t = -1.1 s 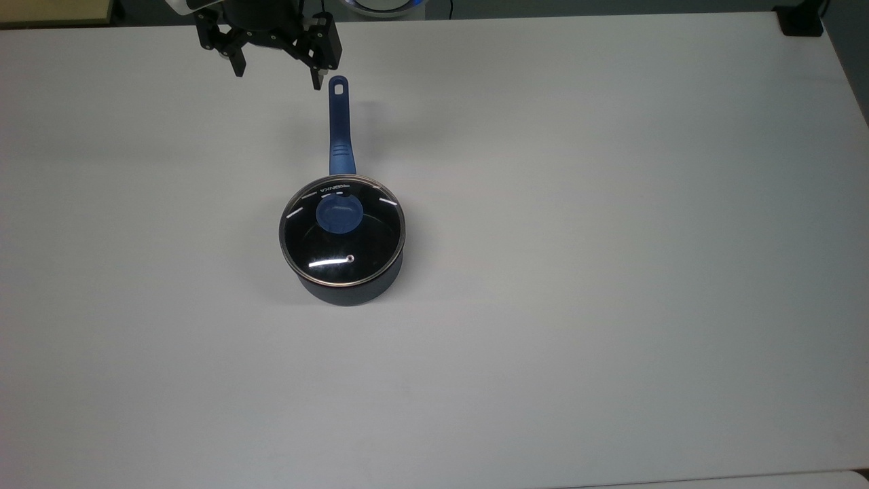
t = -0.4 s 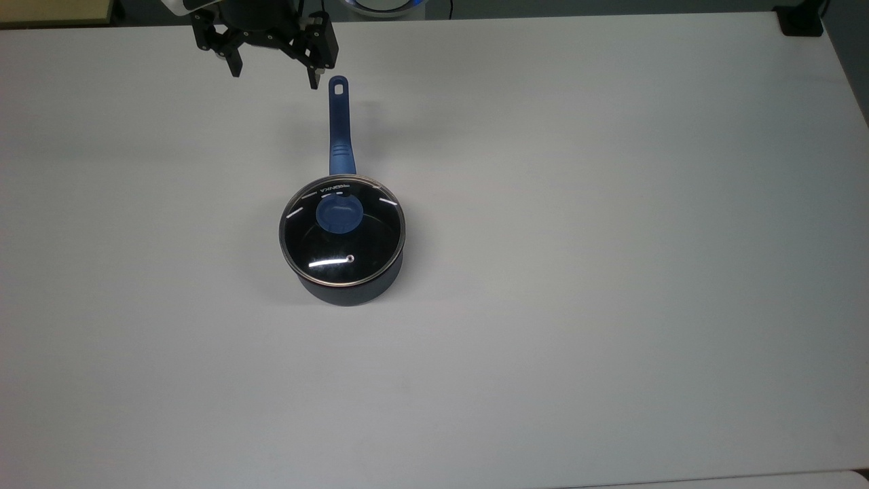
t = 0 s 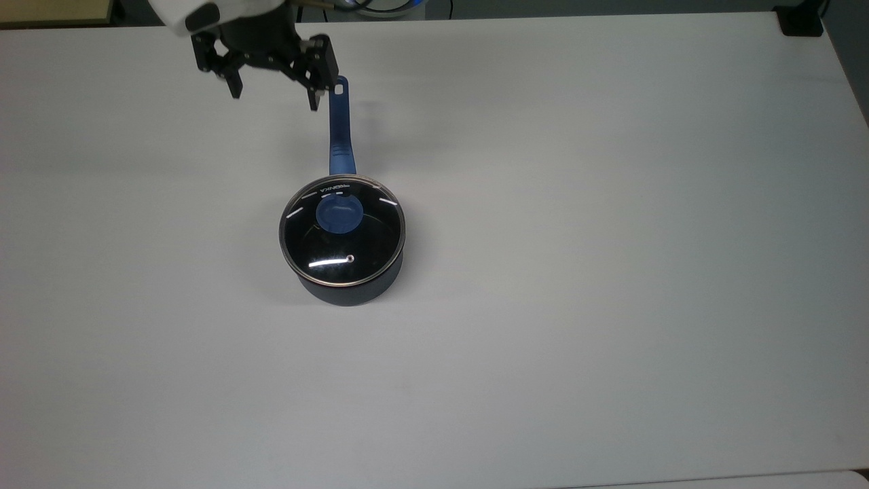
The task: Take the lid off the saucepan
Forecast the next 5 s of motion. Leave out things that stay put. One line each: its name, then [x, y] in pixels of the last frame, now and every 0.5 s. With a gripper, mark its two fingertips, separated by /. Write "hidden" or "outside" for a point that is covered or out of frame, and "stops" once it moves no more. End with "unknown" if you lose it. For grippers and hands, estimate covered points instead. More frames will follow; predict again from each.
glass lid with blue knob: [342, 228] [342, 228] [342, 228] [342, 228] [343, 229] [346, 231] [342, 232] [283, 216] [194, 199] [153, 202] [152, 210]
gripper: [240, 92]/[311, 102] [253, 151]/[321, 160] [300, 188]/[366, 197] [315, 208]/[381, 217] [316, 211]/[381, 220] [324, 217]/[370, 224] [321, 217]/[366, 224] [280, 198]/[327, 206] [154, 171]/[200, 179] [123, 193]/[165, 202] [123, 191]/[174, 201]

